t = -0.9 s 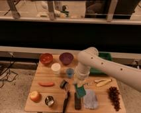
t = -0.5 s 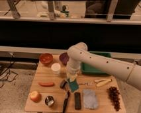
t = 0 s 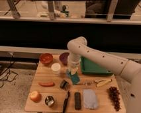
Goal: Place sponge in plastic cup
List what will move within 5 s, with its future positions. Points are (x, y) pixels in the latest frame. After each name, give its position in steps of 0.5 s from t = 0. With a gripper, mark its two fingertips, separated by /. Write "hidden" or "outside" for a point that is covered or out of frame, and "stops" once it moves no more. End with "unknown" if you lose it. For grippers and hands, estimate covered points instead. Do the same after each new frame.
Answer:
teal sponge: (74, 78) (75, 77) (74, 75) (71, 72) (71, 70) (72, 69) (72, 70) (71, 70) stops
robot's right gripper: (70, 73)/(69, 72) (71, 72)/(70, 71) (71, 72)/(70, 71) (65, 68)/(65, 68) (66, 66)/(66, 65) (67, 66)/(67, 65) (67, 66)/(67, 65) (67, 66)/(66, 66) (66, 67)/(65, 66) (66, 67)/(65, 66) (67, 69)/(64, 65)

